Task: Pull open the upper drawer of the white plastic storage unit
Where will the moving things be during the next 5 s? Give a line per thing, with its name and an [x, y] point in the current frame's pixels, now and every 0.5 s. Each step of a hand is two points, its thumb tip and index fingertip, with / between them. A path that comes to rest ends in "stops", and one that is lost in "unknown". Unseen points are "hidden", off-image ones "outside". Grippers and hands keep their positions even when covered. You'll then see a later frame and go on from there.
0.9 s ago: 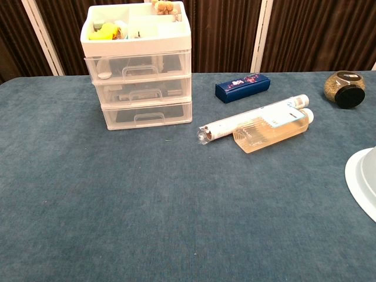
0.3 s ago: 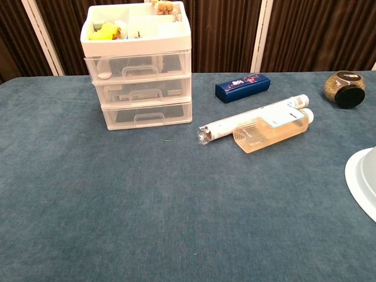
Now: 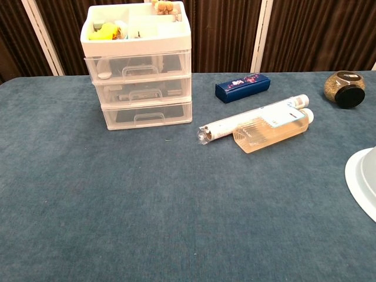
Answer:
white plastic storage unit: [140, 66] [140, 66] [140, 66] [140, 66] [140, 66] [141, 66] [150, 69] stops
clear plastic drawer: [139, 65] [139, 65] [139, 65] [139, 65] [139, 65] [141, 65] [151, 67] [154, 69] stops
small white round cap: [105, 75] [105, 75] [105, 75] hidden hidden hidden hidden hidden hidden [118, 83] [118, 83]
black and white robot hand: outside outside [106, 85]/[121, 76] [133, 87]/[142, 79] [148, 85]/[153, 77] [156, 84]/[159, 77] [165, 84]/[172, 78] [159, 93]/[172, 88] [152, 86]/[171, 80] [139, 57]/[159, 49] [122, 59]/[141, 57]

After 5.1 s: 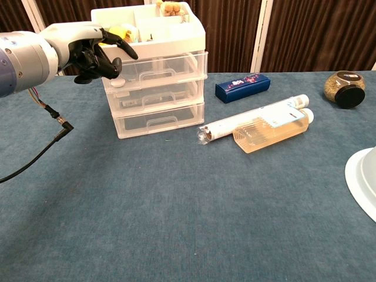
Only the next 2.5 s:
clear plastic drawer: [154, 69] [155, 71] [163, 80] [168, 86] stops
small white round cap: [118, 83] [119, 85] [122, 98] [126, 106] [135, 109] [135, 109]
black and white robot hand: [118, 59]/[137, 58] [115, 72]/[134, 75] [123, 79]/[142, 92] [129, 84]/[149, 98] [136, 107]/[142, 57] [88, 107]/[102, 47]

